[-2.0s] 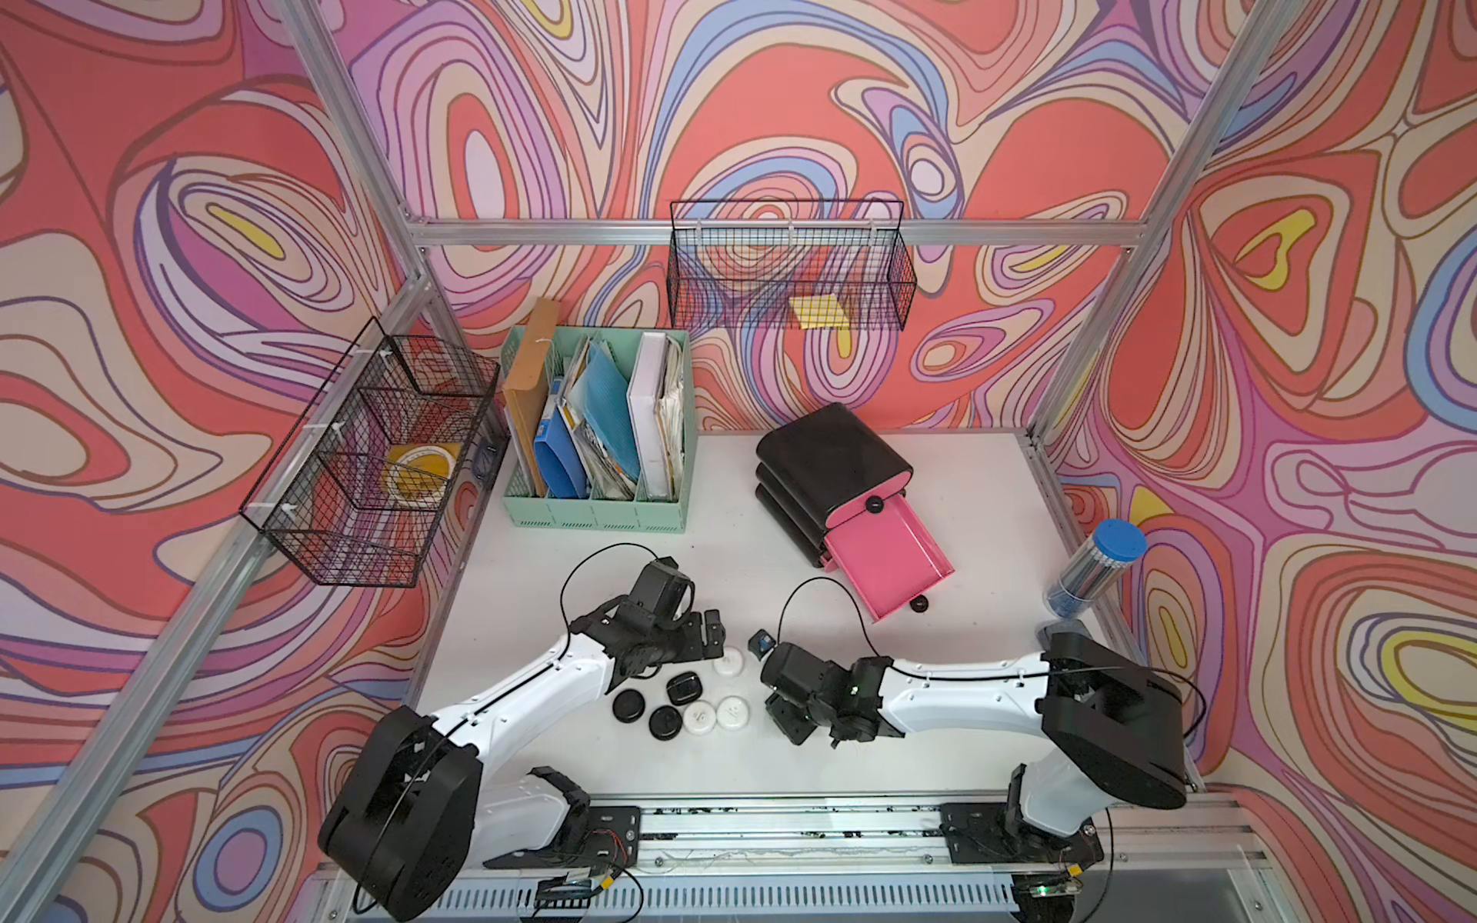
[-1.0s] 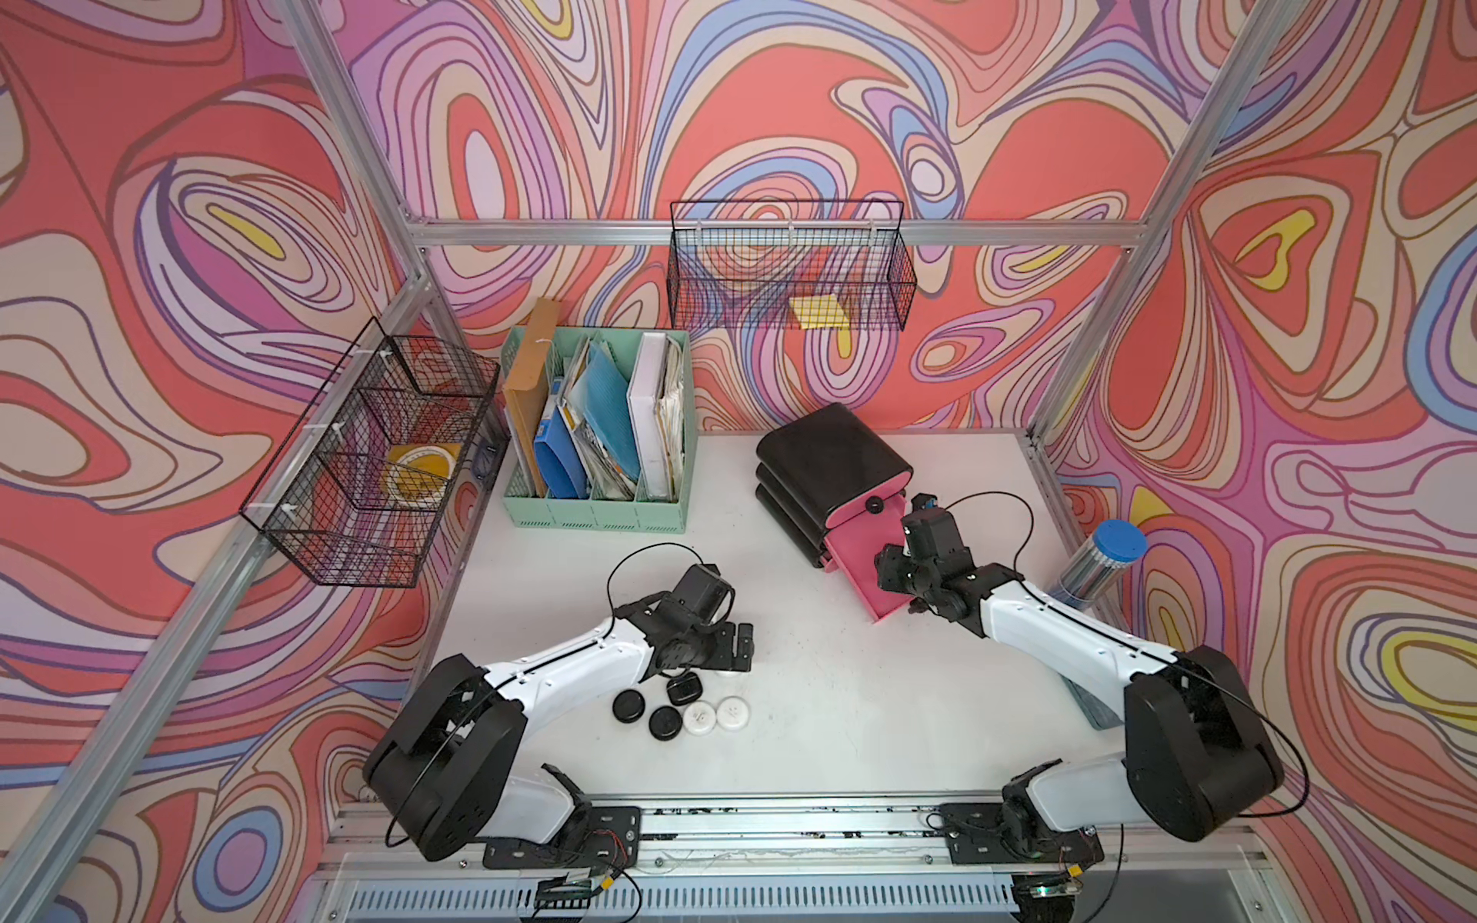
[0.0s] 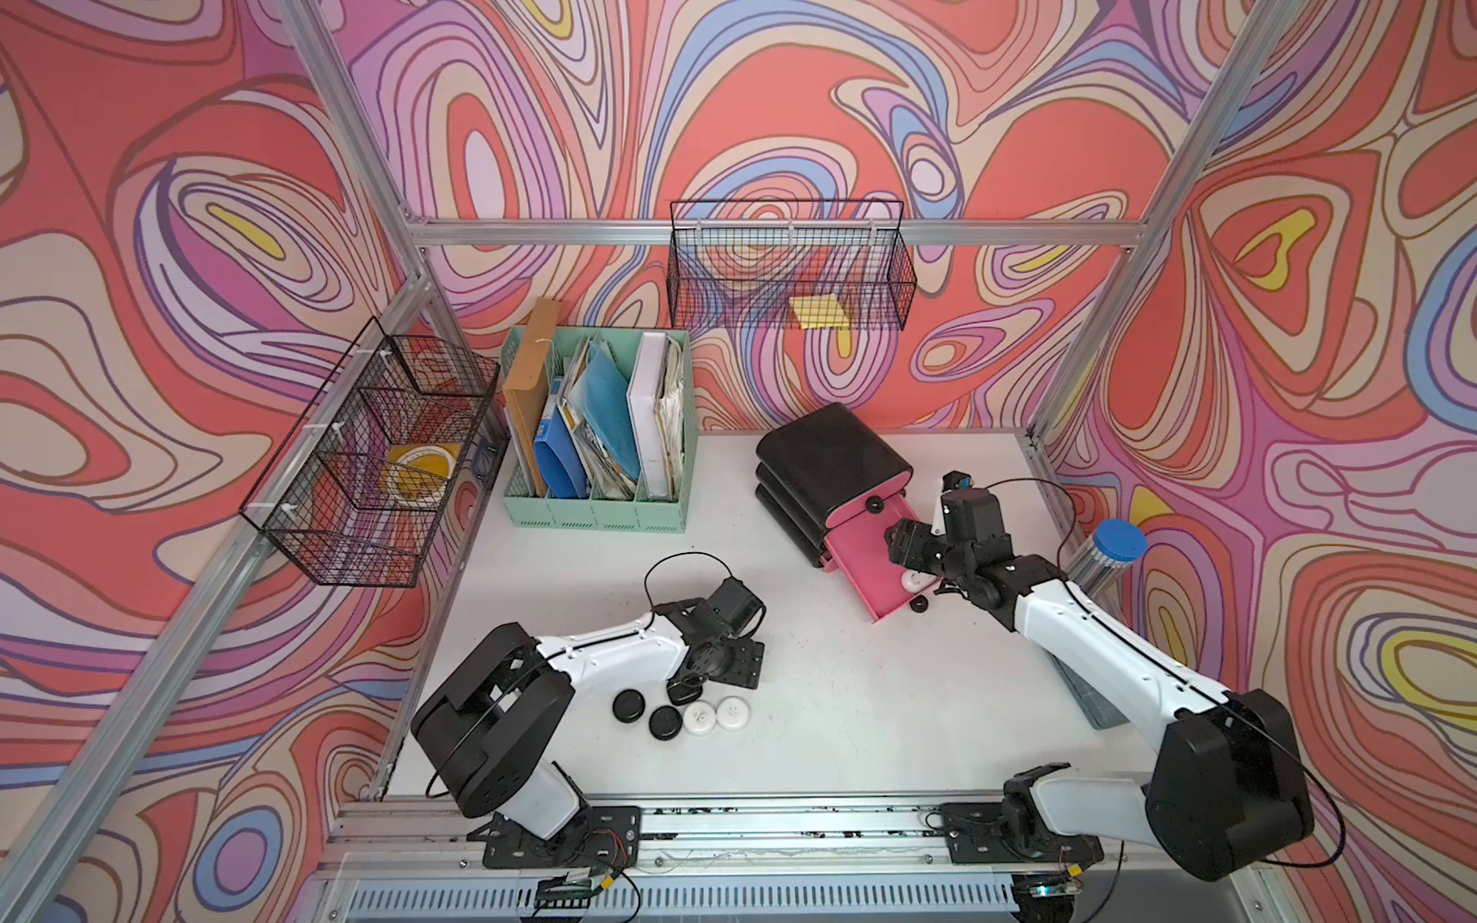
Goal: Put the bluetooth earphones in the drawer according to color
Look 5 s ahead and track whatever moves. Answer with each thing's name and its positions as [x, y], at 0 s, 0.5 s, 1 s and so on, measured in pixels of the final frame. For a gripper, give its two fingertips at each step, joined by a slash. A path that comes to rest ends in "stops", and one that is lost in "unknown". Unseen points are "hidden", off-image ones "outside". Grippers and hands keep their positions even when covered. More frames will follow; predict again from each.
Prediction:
robot's left gripper: [711, 661]/[755, 669] [714, 662]/[749, 671] [717, 658]/[750, 668] [721, 657]/[749, 666] [769, 610]/[798, 622] [851, 570]/[880, 585] [879, 546]/[909, 563] [862, 544]/[913, 573] [813, 570]/[869, 600] [754, 642]/[809, 670] [714, 697]/[762, 720]
robot's right gripper: [889, 533]/[927, 543] [890, 538]/[929, 547] [892, 542]/[930, 552] [895, 548]/[933, 557] [905, 552]/[955, 569] [930, 572]/[985, 600] [946, 579]/[1001, 613] [946, 582]/[1001, 616] [939, 574]/[992, 603] [914, 587]/[965, 606] [908, 587]/[957, 604]

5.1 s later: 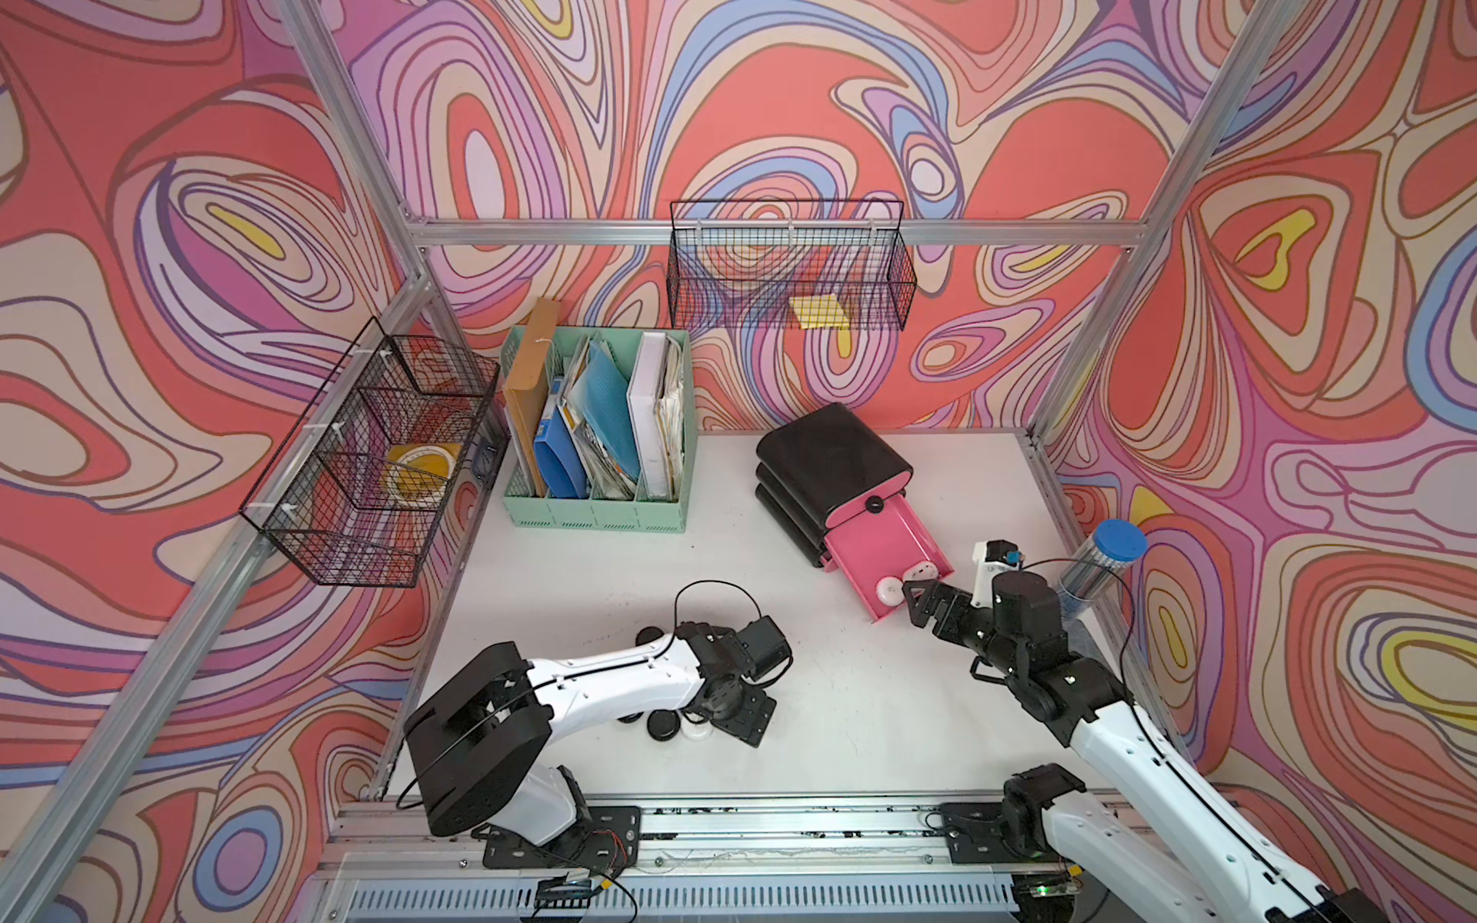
robot's left gripper: [709, 705]/[757, 728] [712, 719]/[745, 737] [734, 709]/[756, 722] [748, 689]/[783, 710] [758, 692]/[780, 705] [756, 674]/[795, 699] [768, 680]/[791, 694] [780, 655]/[802, 669] [732, 640]/[782, 665] [679, 698]/[735, 718] [676, 724]/[720, 739]
robot's right gripper: [908, 586]/[956, 603] [908, 587]/[956, 604] [908, 590]/[956, 608] [909, 591]/[958, 608] [909, 591]/[958, 609] [909, 591]/[958, 609] [909, 591]/[958, 608] [909, 592]/[958, 610] [905, 573]/[956, 592] [896, 553]/[945, 572] [893, 561]/[941, 580]

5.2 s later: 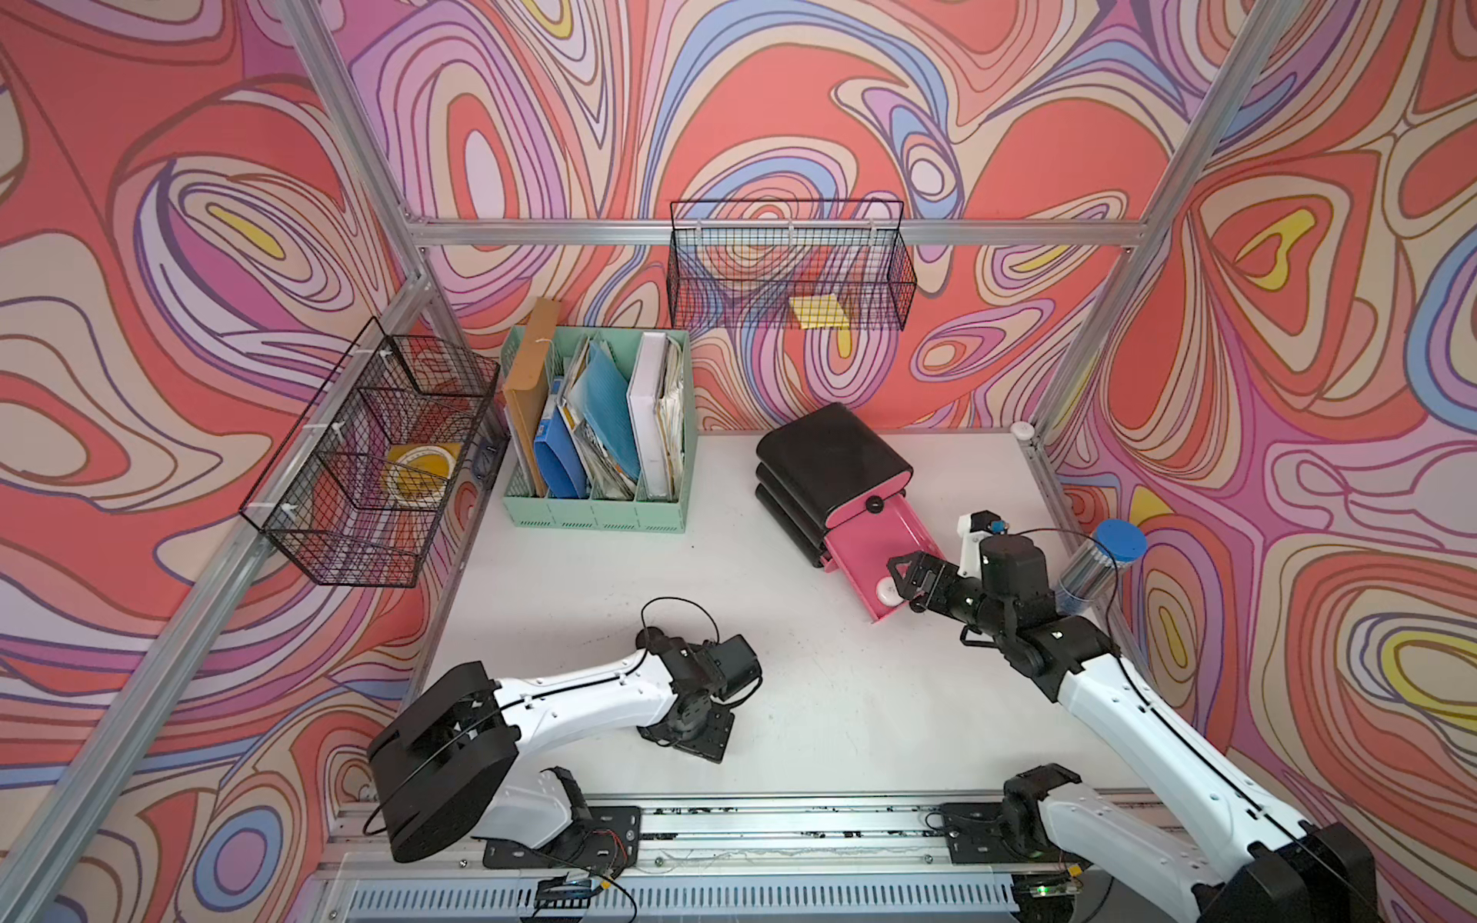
robot's left gripper: [669, 732]/[713, 746] [678, 737]/[707, 747] [728, 679]/[758, 689] [834, 579]/[863, 592] [868, 543]/[894, 558] [868, 534]/[909, 559] [879, 489]/[934, 519] [797, 429]/[849, 447] stops
robot's right gripper: [892, 563]/[940, 582] [891, 563]/[939, 582] [899, 564]/[948, 585] [928, 585]/[983, 613] [942, 582]/[994, 614] [942, 593]/[984, 624] [939, 603]/[970, 628] [941, 596]/[969, 621] [927, 585]/[951, 610] [920, 554]/[936, 573] [919, 569]/[929, 582]

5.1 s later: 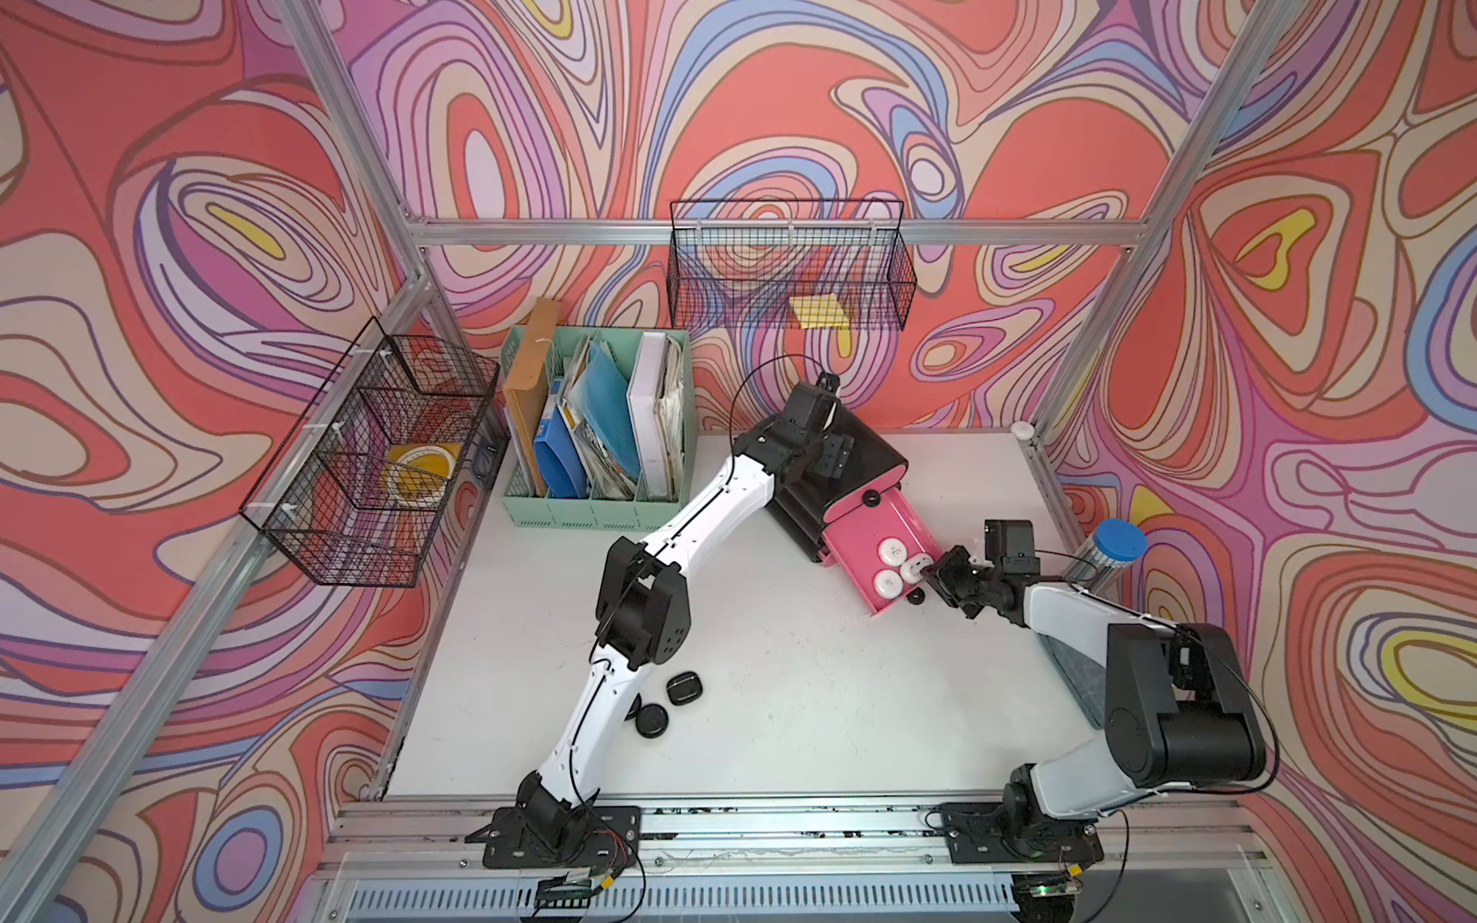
white oblong earphone case: [916, 568] [923, 563] [916, 558] [900, 542] [890, 526] [882, 512] [882, 512] hidden hidden hidden hidden
white round earphone case: [889, 584] [898, 581] [889, 575] [872, 557] [863, 542] [856, 531] [856, 531] hidden hidden hidden hidden
white round earphone case: [891, 551] [898, 549] [891, 545] [876, 529] [864, 516] [854, 505] [854, 505] hidden hidden hidden hidden
pink drawer with black knob: [884, 551] [889, 549] [882, 545] [870, 532] [861, 521] [854, 512] [850, 509] [833, 493] stops
robot's right gripper: [923, 573]/[928, 580] [934, 568]/[937, 572] [928, 562]/[930, 566] [907, 542]/[909, 546] [892, 509]/[899, 522] [902, 494]/[922, 517] [882, 534]/[893, 548] [861, 501]/[864, 509] [862, 502]/[864, 510] [863, 521]/[869, 536] [854, 514]/[863, 535]

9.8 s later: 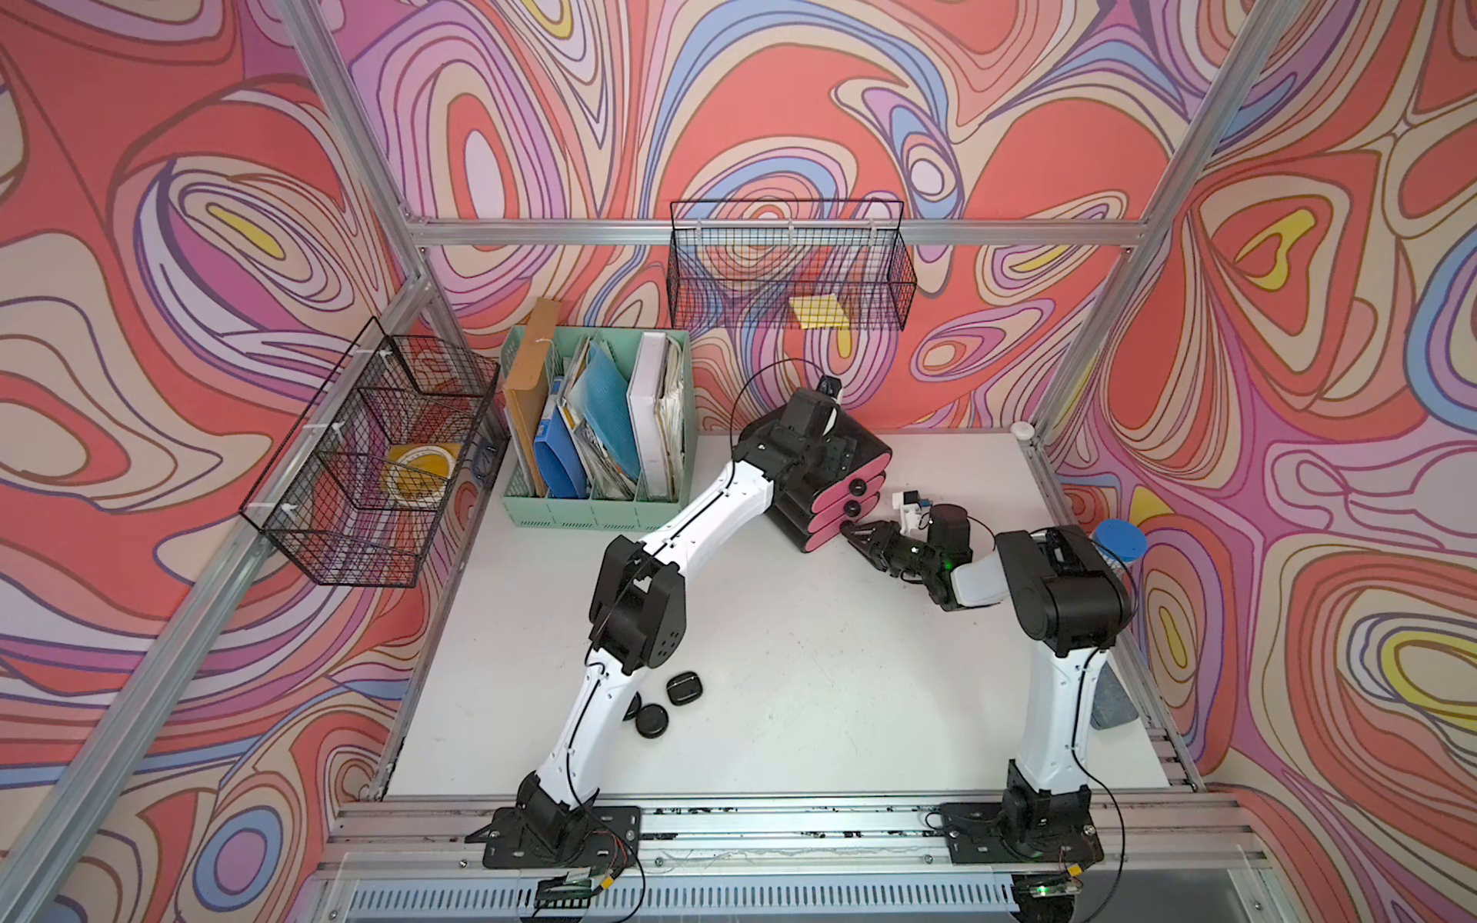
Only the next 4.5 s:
pink drawer with black knob: [826, 505] [826, 505] [834, 515] [846, 531] [856, 545] stops
robot's left gripper: [809, 439]/[850, 453] [809, 439]/[850, 453] [809, 439]/[850, 453] [809, 439]/[850, 453] [807, 444]/[849, 458] [763, 495]/[817, 506] [663, 583]/[721, 581] [620, 634]/[670, 618] [639, 639]/[668, 629] [653, 637]/[678, 629]
robot's right gripper: [844, 531]/[849, 539] [841, 524]/[846, 533] [844, 528]/[849, 536] [868, 555]/[874, 563] [879, 571]/[890, 581] [884, 553]/[902, 564] [848, 583]/[869, 587] stops

